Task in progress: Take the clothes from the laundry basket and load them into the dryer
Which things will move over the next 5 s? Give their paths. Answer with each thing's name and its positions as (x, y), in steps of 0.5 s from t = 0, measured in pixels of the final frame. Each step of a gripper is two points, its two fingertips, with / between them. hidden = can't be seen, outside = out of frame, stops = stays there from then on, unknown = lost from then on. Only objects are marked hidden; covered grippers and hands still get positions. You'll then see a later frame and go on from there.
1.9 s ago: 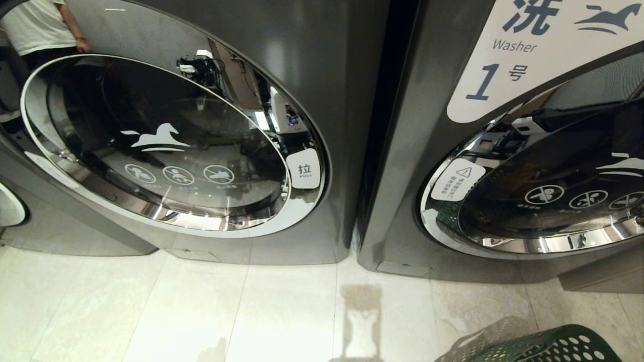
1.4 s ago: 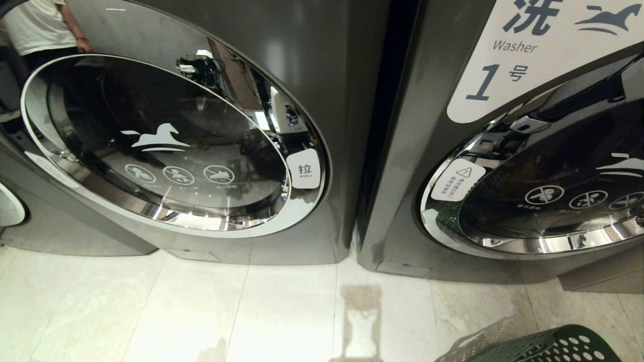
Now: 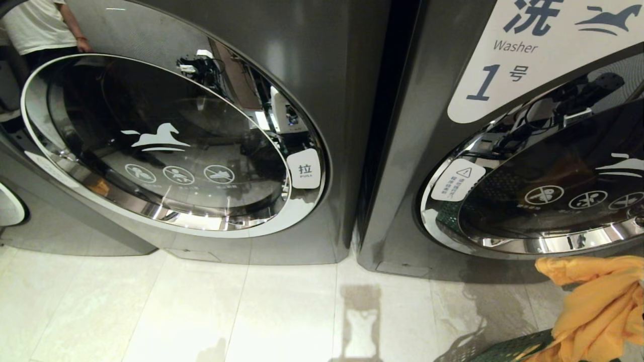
yellow garment: (602, 311) (582, 318) (565, 332) (555, 349) (555, 350) (557, 351) (563, 351) (569, 351) stops
right gripper: (602, 296)/(608, 286) (577, 307)/(583, 297) (562, 314)/(567, 304) outside outside outside outside outside outside outside outside

